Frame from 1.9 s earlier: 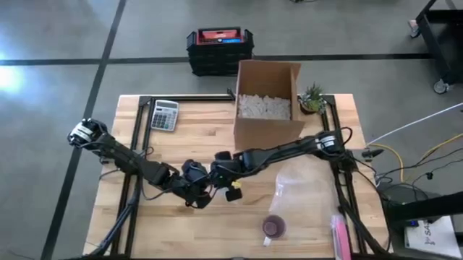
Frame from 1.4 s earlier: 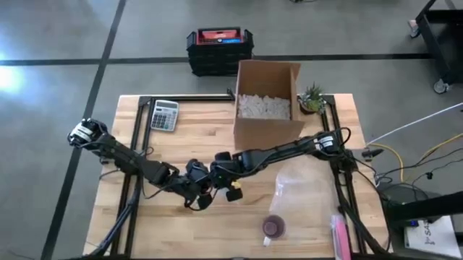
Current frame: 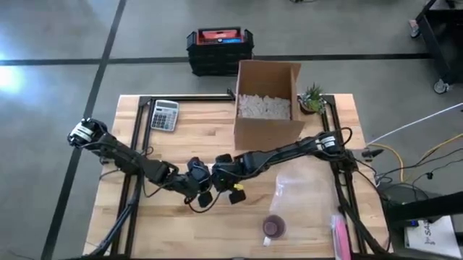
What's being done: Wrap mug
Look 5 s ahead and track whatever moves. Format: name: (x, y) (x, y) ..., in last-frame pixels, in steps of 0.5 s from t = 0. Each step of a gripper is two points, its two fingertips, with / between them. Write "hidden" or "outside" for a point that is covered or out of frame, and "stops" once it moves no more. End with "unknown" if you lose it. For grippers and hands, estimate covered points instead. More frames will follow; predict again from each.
left gripper: (217, 181)/(216, 178) (217, 181)/(216, 178) (217, 181)/(216, 178) (217, 181)/(216, 178) (217, 181)/(216, 178) (217, 181)/(216, 178) (217, 181)/(216, 178) (217, 181)/(216, 178) (211, 178)/(209, 175) (194, 147)/(194, 145) (202, 162)/(201, 158)

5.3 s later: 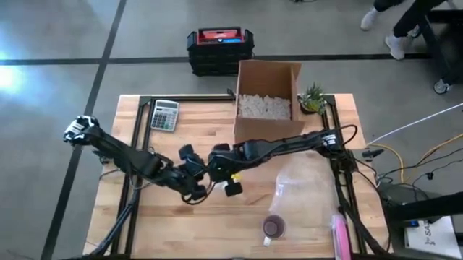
left gripper: (212, 171)/(210, 168) (215, 175)/(213, 172) (218, 178)/(216, 176) (218, 178)/(216, 176) (217, 178)/(216, 176) (211, 176)/(210, 173) (205, 173)/(204, 171) (207, 178)/(205, 173) (209, 183)/(207, 174) (210, 185)/(208, 176) (211, 187)/(209, 178)
right gripper: (216, 178)/(216, 175) (218, 178)/(217, 176) (219, 179)/(219, 177) (223, 178)/(222, 175) (232, 170)/(229, 164) (233, 178)/(229, 169) (234, 186)/(229, 175) (228, 185)/(224, 175) (222, 184)/(219, 175) (222, 185)/(220, 177) (222, 185)/(220, 180)

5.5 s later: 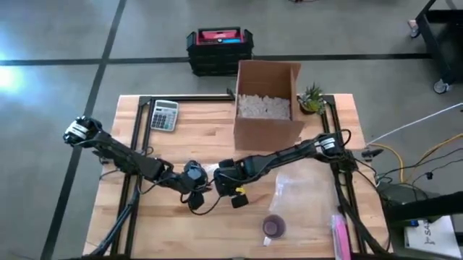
bubble-wrapped white mug: (223, 177) (236, 163) (247, 146) (255, 121) (260, 107) stops
clear bubble wrap sheet: (304, 196) (304, 196) (304, 196) (304, 196) (304, 196) (304, 196) (304, 196) (304, 196) (304, 196) (298, 195) (262, 185)
right gripper: (222, 186)/(221, 182) (242, 175)/(240, 171) (254, 154)/(252, 150) (254, 120)/(253, 115) (255, 98)/(254, 93) (256, 97)/(256, 88) (262, 102)/(263, 89) (290, 158)/(291, 142) (293, 191)/(292, 176) (276, 187)/(275, 182) (246, 168)/(245, 165)

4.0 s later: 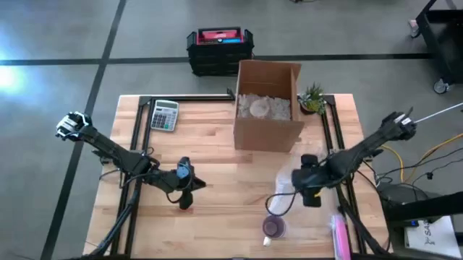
clear bubble wrap sheet: (304, 196) (298, 195) (262, 185) (230, 167) (226, 168) (224, 171) (211, 166) (200, 167) (187, 169) (180, 171) (182, 173)
left gripper: (207, 186)/(206, 183) (207, 184)/(207, 182) (213, 188)/(212, 185) (201, 182)/(201, 180) (200, 182)/(198, 178) (198, 182)/(195, 177) (183, 176)/(181, 174) (178, 173)/(176, 171) stops
right gripper: (293, 191)/(292, 176) (276, 187)/(275, 182) (246, 168)/(245, 165) (232, 154)/(231, 151) (242, 161)/(241, 158) (252, 171)/(251, 168) (248, 172)/(247, 168) (234, 166)/(234, 161) (210, 166)/(211, 159) (200, 170)/(200, 166) (204, 166)/(203, 162)

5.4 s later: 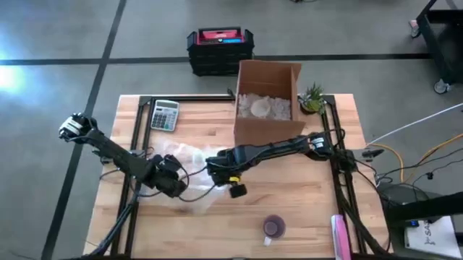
clear bubble wrap sheet: (184, 176) (190, 177) (194, 179) (200, 180) (200, 180) (197, 181) (200, 182) (205, 183) (210, 185) (206, 184) (203, 185)
left gripper: (178, 174)/(176, 172) (179, 174)/(176, 172) (180, 175)/(177, 173) (180, 176)/(178, 173) (182, 176)/(180, 174) (184, 177)/(182, 175) (186, 179)/(184, 177) (187, 180)/(185, 178) stops
right gripper: (206, 162)/(205, 160) (209, 159)/(208, 156) (212, 157)/(211, 154) (230, 158)/(229, 155) (249, 174)/(248, 169) (237, 178)/(236, 172) (235, 166)/(234, 161) (235, 153)/(235, 149) (249, 161)/(249, 155) (241, 180)/(239, 170) (230, 186)/(227, 176)

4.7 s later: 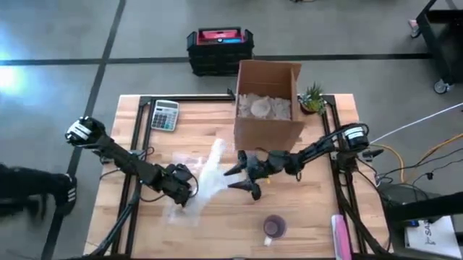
clear bubble wrap sheet: (202, 183) (205, 186) (208, 189) (211, 191) (221, 189) (222, 189) (218, 190) (195, 192) (178, 194) (179, 194) (193, 194)
right gripper: (227, 186)/(224, 175) (232, 186)/(229, 177) (236, 185)/(235, 179) (244, 183)/(243, 180) (265, 168)/(265, 164) (268, 171)/(267, 166) (256, 181)/(255, 175) (224, 188)/(224, 183) (201, 194)/(200, 189) (201, 190)/(200, 186) (215, 184)/(214, 181)

